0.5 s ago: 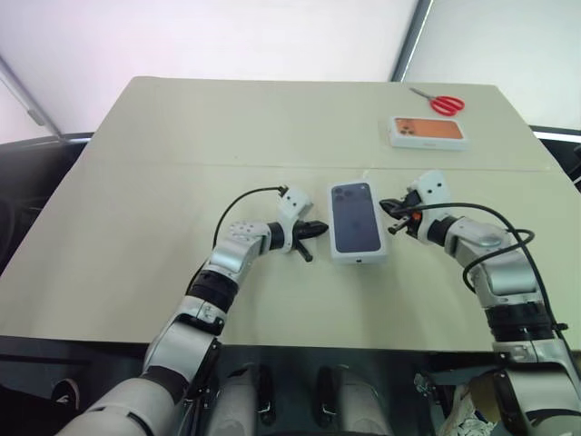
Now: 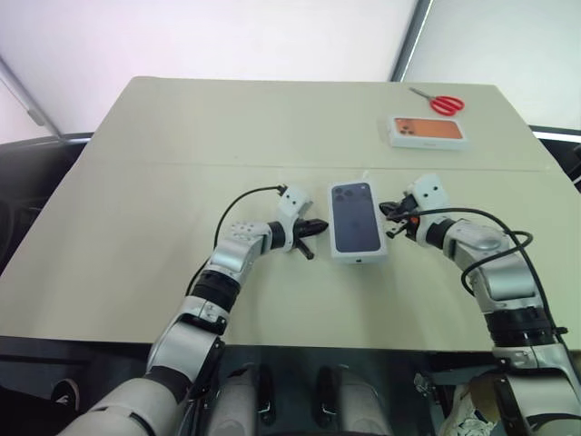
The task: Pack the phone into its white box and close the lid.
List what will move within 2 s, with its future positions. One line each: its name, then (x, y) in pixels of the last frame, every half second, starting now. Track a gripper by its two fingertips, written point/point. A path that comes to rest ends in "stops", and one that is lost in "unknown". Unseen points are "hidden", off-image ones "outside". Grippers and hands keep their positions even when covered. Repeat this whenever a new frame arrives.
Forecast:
left gripper: (329, 223)/(327, 226) (330, 220)/(328, 222) (331, 219)/(329, 221) (331, 213)/(330, 216) (349, 206)/(347, 209)
right gripper: (379, 204)/(381, 208) (381, 204)/(383, 207) (382, 207)/(383, 211) (381, 199)/(383, 203) (368, 194)/(369, 199)

